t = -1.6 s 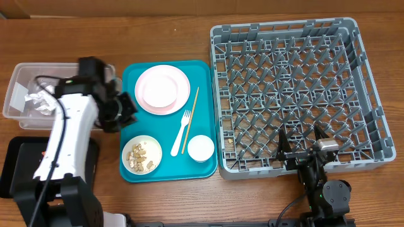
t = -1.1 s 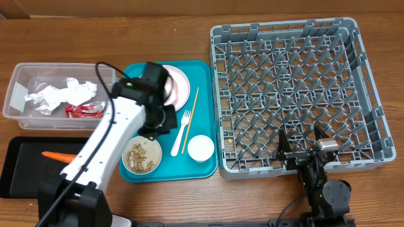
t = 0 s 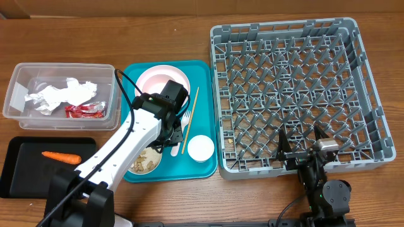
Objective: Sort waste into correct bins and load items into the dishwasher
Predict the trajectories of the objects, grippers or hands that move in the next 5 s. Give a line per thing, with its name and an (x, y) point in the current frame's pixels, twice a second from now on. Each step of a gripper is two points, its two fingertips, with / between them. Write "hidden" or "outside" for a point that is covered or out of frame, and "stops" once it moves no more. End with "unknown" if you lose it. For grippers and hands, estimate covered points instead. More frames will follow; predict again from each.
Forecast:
white bowl: (142, 154) (142, 154) (142, 155) (142, 155) (140, 154) (122, 137) (94, 134) (64, 144) (45, 149) (54, 138) (56, 133)
rice and peanut scraps: (141, 157) (141, 157) (141, 157) (141, 158) (140, 157) (121, 140) (94, 137) (64, 147) (46, 153) (54, 144) (56, 141)
robot's left gripper: (161, 143)/(169, 142) (158, 151)/(166, 150) (158, 156)/(165, 154) (161, 155)/(161, 155) (159, 157)/(159, 156) (150, 129)/(150, 129) (98, 119)/(99, 119) (58, 120)/(58, 120) (53, 134)/(53, 134) (64, 122)/(64, 122) (64, 120)/(64, 120)

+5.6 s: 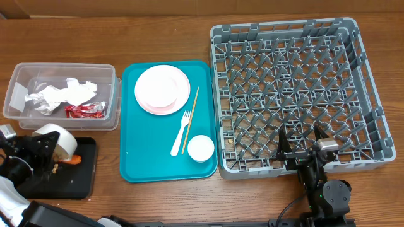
white bowl: (56, 142) (62, 140) (58, 145) (52, 151) (50, 146) (49, 144) (50, 144) (49, 143) (48, 142) (46, 142) (51, 138)
rice and peanut scraps: (57, 156) (68, 169) (70, 173) stops
robot's left gripper: (57, 133)/(57, 133) (63, 133)/(63, 133) (57, 139)/(57, 139) (49, 146)/(49, 146) (49, 142)/(49, 142) stops

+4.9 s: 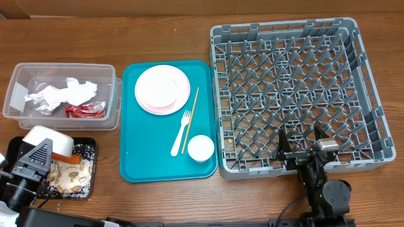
white bowl: (48, 142) (65, 125) (88, 111) (130, 116) (149, 132) (148, 139) (149, 140) stops
robot's left gripper: (48, 140)/(48, 140) (57, 134)/(57, 134) (98, 108)/(98, 108) (154, 120)/(154, 120) (167, 136)/(167, 136) (165, 141)/(168, 141) (165, 141)/(168, 141) (178, 118)/(184, 118) (185, 108)/(185, 108) stops
robot's right gripper: (282, 132)/(315, 127) (282, 132)/(315, 127) (282, 132)/(315, 127) (282, 132)/(315, 127) (282, 132)/(315, 127) (282, 132)/(315, 127) (282, 132)/(315, 127) (282, 132)/(315, 127) (282, 132)/(315, 127) (275, 136)/(306, 128) (294, 129)/(331, 120)

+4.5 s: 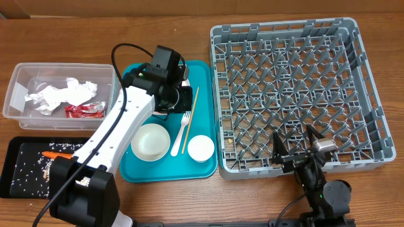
white cup: (201, 148) (201, 148) (201, 148) (201, 148) (201, 148) (201, 148) (200, 148) (196, 140) (210, 112) (215, 105) (216, 106)
robot's left gripper: (187, 106)/(187, 106) (186, 108)/(187, 108) (186, 110)/(186, 110) (176, 129)/(185, 129) (187, 140)/(197, 141) (186, 145)/(194, 146) (189, 148)/(189, 148) (184, 139)/(184, 139) (198, 109)/(198, 109) (207, 99)/(207, 99) (207, 99)/(207, 99)
robot's right gripper: (275, 136)/(306, 128) (294, 129)/(331, 120) (271, 114)/(303, 112) (267, 121)/(299, 123) (270, 121)/(303, 123) (270, 122)/(303, 124) (272, 122)/(305, 124) (271, 122)/(305, 123) (254, 124)/(280, 117) (242, 134)/(251, 112) (242, 131)/(242, 104)

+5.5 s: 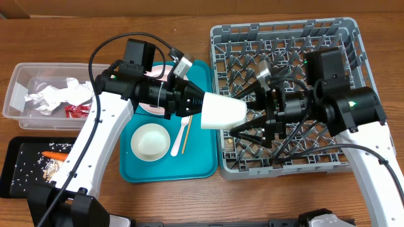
white cup: (223, 112) (223, 113) (222, 113) (235, 99) (255, 95) (286, 109) (297, 121) (297, 127) (295, 128) stops
robot's left gripper: (217, 104)/(217, 104) (218, 105)/(217, 105) (218, 99)/(217, 111) (210, 101)/(214, 112) (199, 106)/(209, 116) (193, 106)/(207, 116) stops
robot's right gripper: (233, 140)/(229, 109) (230, 133)/(228, 112) (228, 133)/(227, 112) (233, 124)/(234, 104) (259, 93)/(274, 88) (293, 104)/(315, 106) (291, 120)/(312, 123) (291, 125)/(312, 128) (287, 126)/(307, 129) (287, 129)/(307, 133) (286, 131)/(306, 135)

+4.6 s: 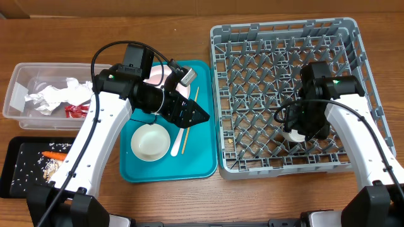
white bowl: (150, 142) (150, 142) (150, 142) (150, 142) (150, 142) (150, 142) (151, 142) (151, 142) (155, 137) (179, 122) (192, 121)
robot's left gripper: (192, 106)/(208, 117) (192, 107)/(208, 117) (192, 107)/(208, 117) (143, 120)/(174, 120) (134, 124)/(149, 123) (132, 144)/(152, 140) (125, 145)/(145, 138) (133, 148)/(146, 143) (138, 148)/(138, 148) (156, 120)/(156, 120) (172, 123)/(172, 123)
robot's right gripper: (287, 130)/(307, 134) (286, 131)/(306, 135) (281, 130)/(314, 136) (280, 119)/(314, 126) (278, 118)/(311, 126) (278, 118)/(311, 125) (278, 117)/(311, 124) (277, 117)/(310, 124) (277, 114)/(310, 121) (253, 112)/(282, 118) (216, 125)/(242, 120)

